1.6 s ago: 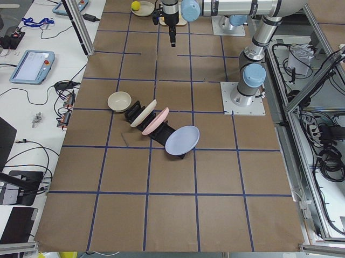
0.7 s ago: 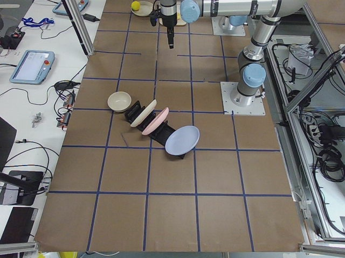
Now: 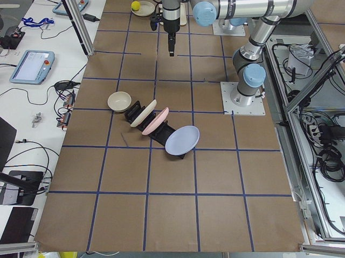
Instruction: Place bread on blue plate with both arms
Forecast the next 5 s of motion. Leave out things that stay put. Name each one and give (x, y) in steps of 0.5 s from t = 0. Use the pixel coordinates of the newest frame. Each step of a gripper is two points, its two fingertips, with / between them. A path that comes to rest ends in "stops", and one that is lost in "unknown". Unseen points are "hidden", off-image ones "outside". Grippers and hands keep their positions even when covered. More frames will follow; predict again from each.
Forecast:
blue plate: (182, 140) (182, 140) (182, 140) (182, 140) (182, 140) (182, 140) (182, 140) (183, 140) (183, 139) (189, 134) (196, 128)
robot's left gripper: (172, 57)/(173, 46) (177, 86)/(180, 73) (183, 124)/(187, 108) (180, 146)/(184, 130) (180, 156)/(183, 140) (181, 158)/(182, 142) (180, 158)/(181, 145) (180, 155)/(180, 149) (180, 153)/(180, 152) (181, 152)/(181, 151) (188, 148)/(188, 147)

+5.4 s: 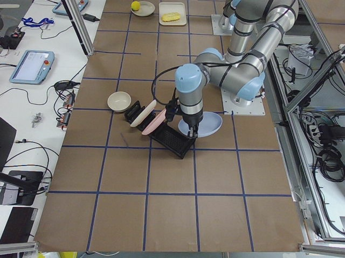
blue plate: (200, 124) (186, 97) (172, 72) (165, 63) (157, 54) stops
robot's left gripper: (197, 134)/(197, 134) (191, 105)/(191, 105) (169, 82)/(169, 81) (153, 69)/(153, 68) (153, 59)/(153, 59) (155, 58)/(155, 58) (154, 56)/(155, 50) (153, 49)/(154, 39) (161, 49)/(162, 39) stops
robot's right gripper: (165, 0)/outside (165, 0)/outside (165, 0)/outside (165, 0)/outside (166, 0)/outside (166, 0)/outside (166, 0)/outside (166, 0)/outside (166, 0)/outside (169, 7)/(170, 1) (172, 13)/(171, 5)

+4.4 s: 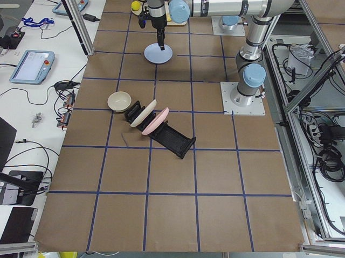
yellow bread: (171, 17) (171, 17) (171, 17) (171, 17) (170, 16) (168, 15) (158, 28) (158, 39) (159, 50) stops
robot's right gripper: (169, 6)/outside (171, 11)/(171, 4) (173, 19)/(172, 12) (174, 17)/(173, 14) (170, 10)/(170, 9) (164, 13)/(164, 12) (160, 29)/(160, 28) (159, 47)/(159, 46) (161, 52)/(161, 50) (159, 45)/(159, 37) (152, 23)/(153, 15)

